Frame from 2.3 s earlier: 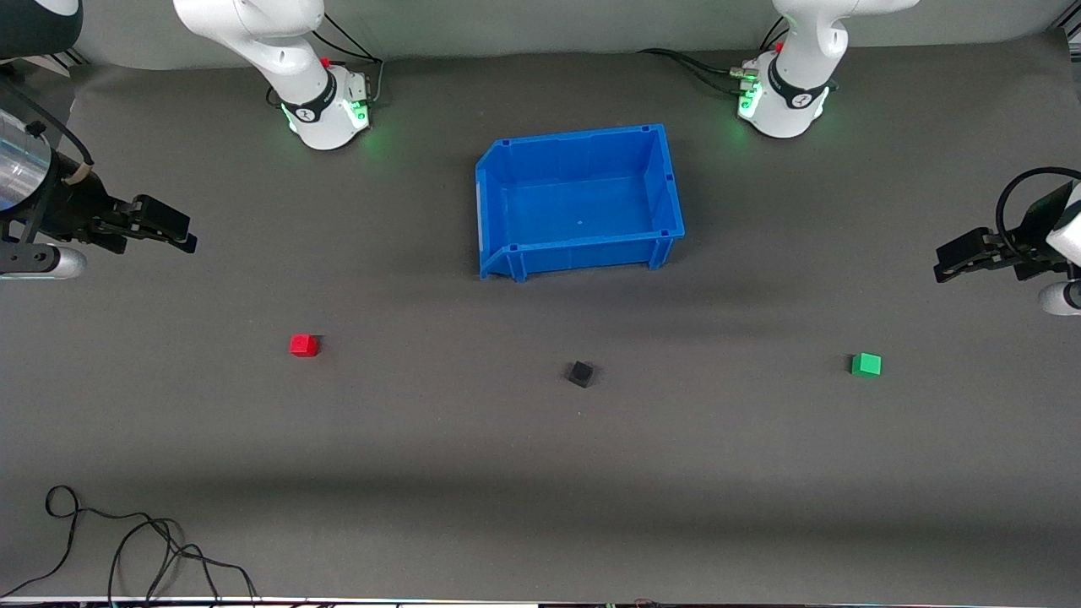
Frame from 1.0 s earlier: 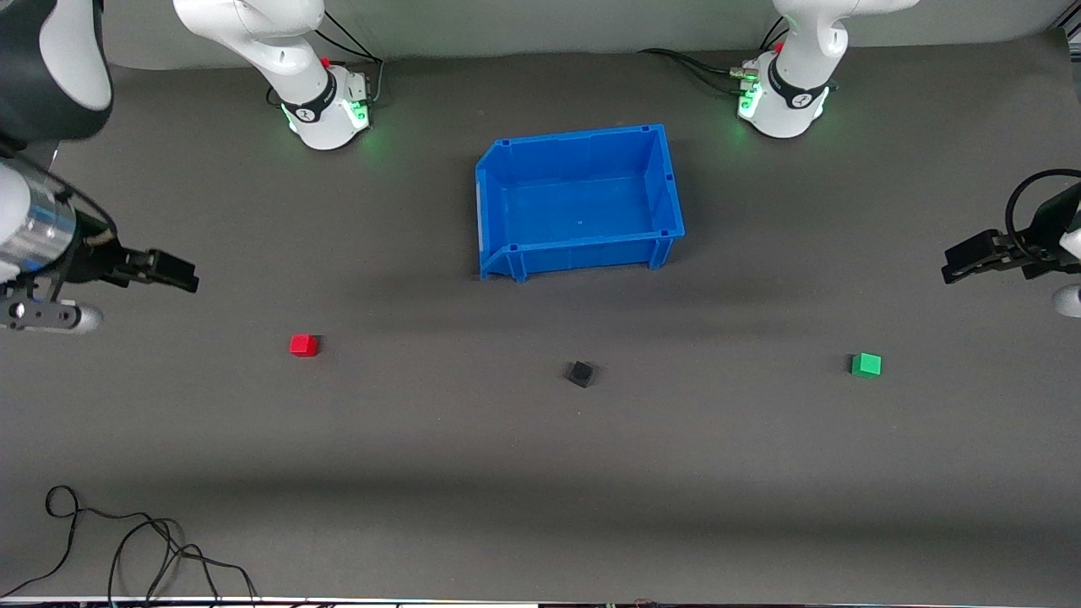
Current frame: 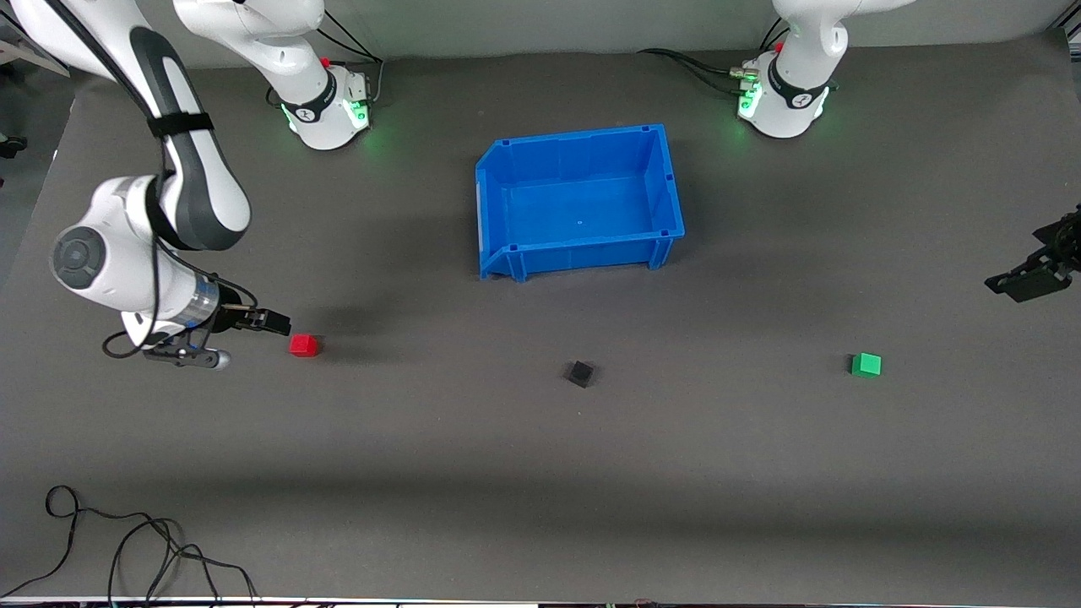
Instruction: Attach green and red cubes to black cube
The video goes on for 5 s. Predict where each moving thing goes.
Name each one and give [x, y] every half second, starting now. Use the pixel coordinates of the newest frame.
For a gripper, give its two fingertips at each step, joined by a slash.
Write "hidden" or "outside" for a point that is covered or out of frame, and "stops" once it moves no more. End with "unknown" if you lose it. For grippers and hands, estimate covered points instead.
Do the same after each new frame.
red cube: [304, 345] [304, 345] [304, 345] [312, 346] [339, 350] [407, 366] [485, 383] [528, 374] [552, 366] [562, 368] [568, 366]
green cube: [867, 363] [867, 363] [867, 363] [867, 363] [867, 363] [866, 363] [865, 366] [836, 369] [795, 374] [744, 373] [689, 364]
robot's left gripper: [992, 286]/[1037, 240] [985, 322]/[1013, 273] [929, 367]/[946, 320] [904, 389]/[914, 344] [883, 390]/[890, 346] [872, 391]/[878, 350] [869, 380]/[872, 364] [852, 380]/[854, 363] [797, 387]/[798, 369] [747, 388]/[750, 370] [690, 377]/[695, 360]
robot's right gripper: [242, 325]/[286, 331] [266, 345]/[307, 346] [285, 346]/[315, 347] [291, 353]/[308, 354] [328, 349]/[343, 359] [412, 362]/[421, 379] [483, 382]/[490, 399] [536, 365]/[539, 383] [548, 362]/[547, 381] [559, 363]/[557, 382] [567, 359]/[566, 377]

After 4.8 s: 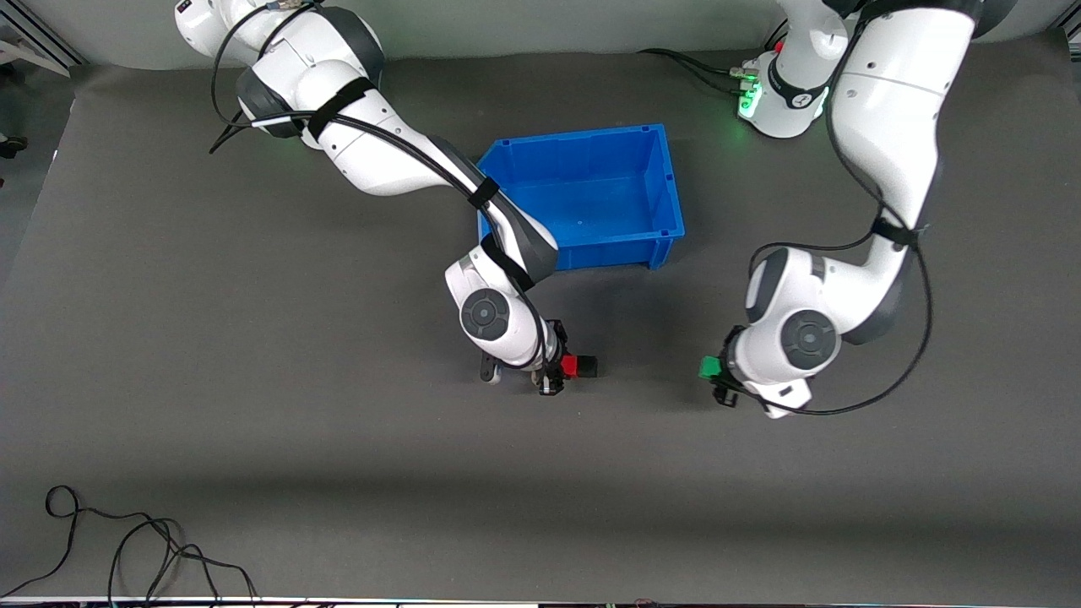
green cube: [711, 367] [665, 363] [640, 374] [627, 372] stops
robot's left gripper: [714, 381]/[718, 363] [666, 376]/[672, 359] [642, 389]/[646, 372] [631, 386]/[634, 369] [628, 384]/[632, 367] [628, 393]/[635, 357] [685, 431]/[688, 381] [794, 467]/[792, 409] [934, 437]/[944, 376] [1038, 348]/[1079, 297] [1055, 307]/outside
robot's right gripper: [566, 359]/[565, 377] [569, 363]/[567, 382] [574, 362]/[575, 380] [578, 362]/[579, 380] [582, 365]/[581, 383] [582, 358]/[580, 393] [572, 352]/[574, 399] [525, 324]/[539, 370] [425, 304]/[454, 347] [302, 275]/[344, 309] [189, 262]/[250, 273]

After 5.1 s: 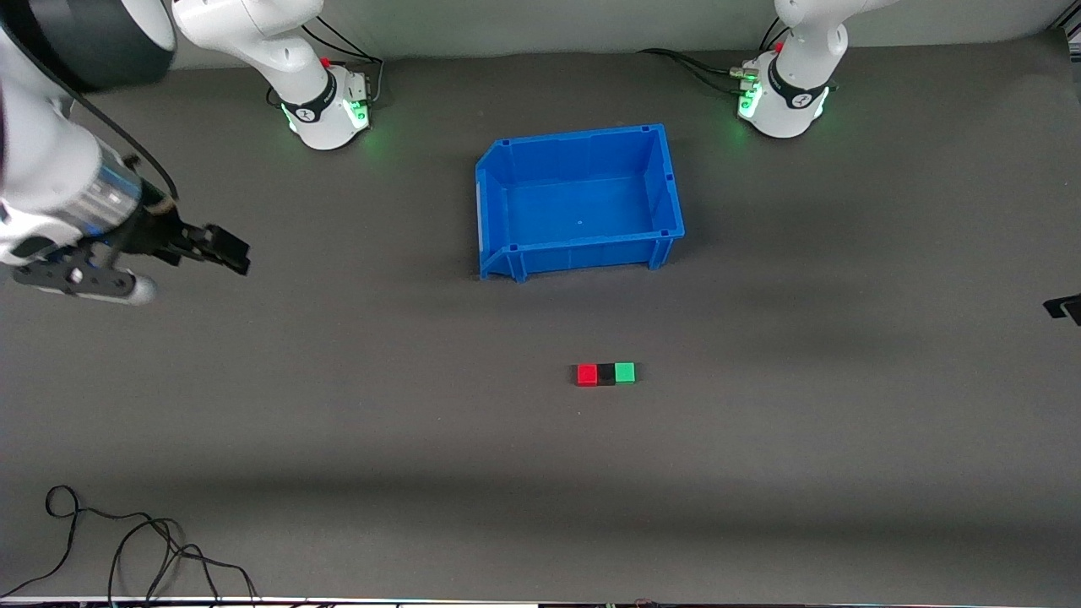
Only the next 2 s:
robot's left gripper: [1049, 308]/outside [1015, 305]/[1078, 283] [996, 290]/[1063, 280] [974, 283]/[1044, 273] [961, 260]/[1033, 259]
robot's right gripper: [181, 259]/[243, 267] [130, 232]/[197, 234] stops

